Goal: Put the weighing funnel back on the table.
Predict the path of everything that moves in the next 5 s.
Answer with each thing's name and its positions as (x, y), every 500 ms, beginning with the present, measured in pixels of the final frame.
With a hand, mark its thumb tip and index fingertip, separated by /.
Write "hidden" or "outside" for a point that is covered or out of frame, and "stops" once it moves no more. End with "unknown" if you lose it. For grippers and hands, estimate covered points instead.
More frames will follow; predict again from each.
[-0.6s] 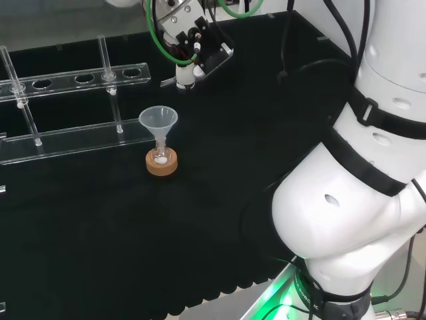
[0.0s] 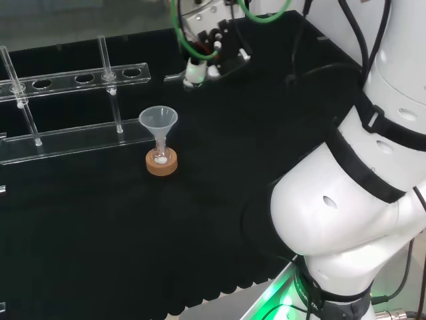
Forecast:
glass weighing funnel: (187, 80) (197, 77) (207, 75) (211, 80) (207, 90) (204, 101) (200, 109) (198, 114) (197, 116) (194, 119) (192, 121)
five-fingered robot hand: (190, 85)/(196, 78) (200, 82)/(207, 75) (210, 80)/(216, 73) (213, 84)/(219, 77) (209, 93)/(215, 87) (206, 104)/(211, 97) (203, 112)/(208, 106) (201, 117)/(205, 111) (200, 120)/(204, 113) (197, 122)/(202, 115) (195, 125)/(200, 118)

